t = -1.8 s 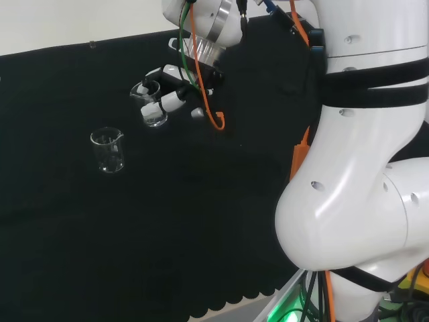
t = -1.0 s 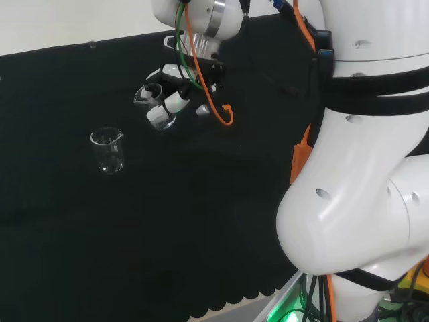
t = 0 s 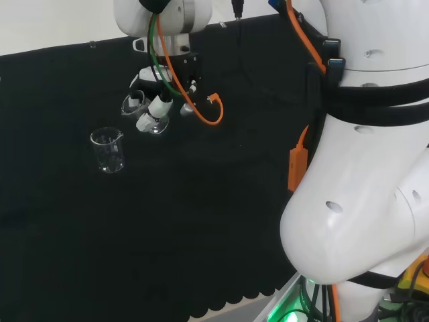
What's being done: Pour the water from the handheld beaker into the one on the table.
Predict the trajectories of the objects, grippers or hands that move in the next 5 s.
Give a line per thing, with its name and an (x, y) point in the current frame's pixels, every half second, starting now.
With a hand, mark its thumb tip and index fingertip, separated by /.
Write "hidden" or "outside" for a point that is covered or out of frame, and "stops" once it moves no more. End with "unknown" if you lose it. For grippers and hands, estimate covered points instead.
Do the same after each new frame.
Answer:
clear glass beaker: (145, 112) (141, 117) (140, 118) (139, 118) (137, 118) (135, 117) (134, 115) (135, 114) (135, 115) (133, 115) (130, 115)
robot hand: (141, 125)/(133, 103) (137, 130)/(128, 107) (137, 131)/(126, 109) (137, 133)/(125, 109) (135, 133)/(123, 109) (134, 132)/(121, 109) (135, 131)/(121, 107) (136, 132)/(121, 107) (137, 132)/(121, 108) (135, 133)/(119, 108) (131, 133)/(116, 109)

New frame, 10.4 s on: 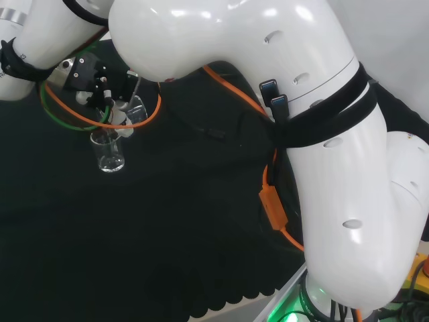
clear glass beaker: (123, 115) (122, 115) (122, 115) (122, 115) (123, 115) (123, 115) (123, 115) (123, 114) (123, 109) (124, 104) (125, 101)
robot hand: (127, 134)/(107, 111) (126, 134)/(107, 111) (126, 134)/(107, 111) (127, 134)/(107, 111) (127, 133)/(107, 111) (127, 133)/(107, 111) (127, 132)/(107, 110) (127, 132)/(107, 110) (127, 128)/(109, 105) (127, 123)/(110, 99) (127, 119)/(111, 95)

